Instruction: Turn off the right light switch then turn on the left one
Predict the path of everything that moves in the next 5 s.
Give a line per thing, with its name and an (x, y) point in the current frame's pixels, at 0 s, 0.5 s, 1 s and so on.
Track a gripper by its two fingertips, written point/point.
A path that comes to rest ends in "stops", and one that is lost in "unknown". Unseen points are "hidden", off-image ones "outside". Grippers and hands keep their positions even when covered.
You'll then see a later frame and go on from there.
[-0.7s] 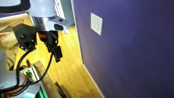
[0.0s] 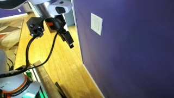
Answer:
gripper: (72, 48)/(65, 42) (87, 29)/(80, 26) (92, 29)/(86, 26) (94, 30)/(92, 29) (95, 30)/(94, 30) (96, 30)/(96, 30) (97, 30)/(97, 29) (97, 30)/(97, 30) (94, 30)/(94, 30) (91, 25)/(90, 25) (89, 23)/(88, 23)

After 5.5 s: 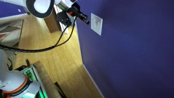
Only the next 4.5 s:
gripper: (89, 23)/(89, 23) (90, 23)/(90, 23) (92, 22)/(92, 22) (93, 22)/(93, 22) (93, 22)/(93, 22) (93, 22)/(93, 21) (90, 23)/(88, 22) (82, 25)/(76, 21) (75, 23)/(69, 18) (70, 25)/(65, 18)

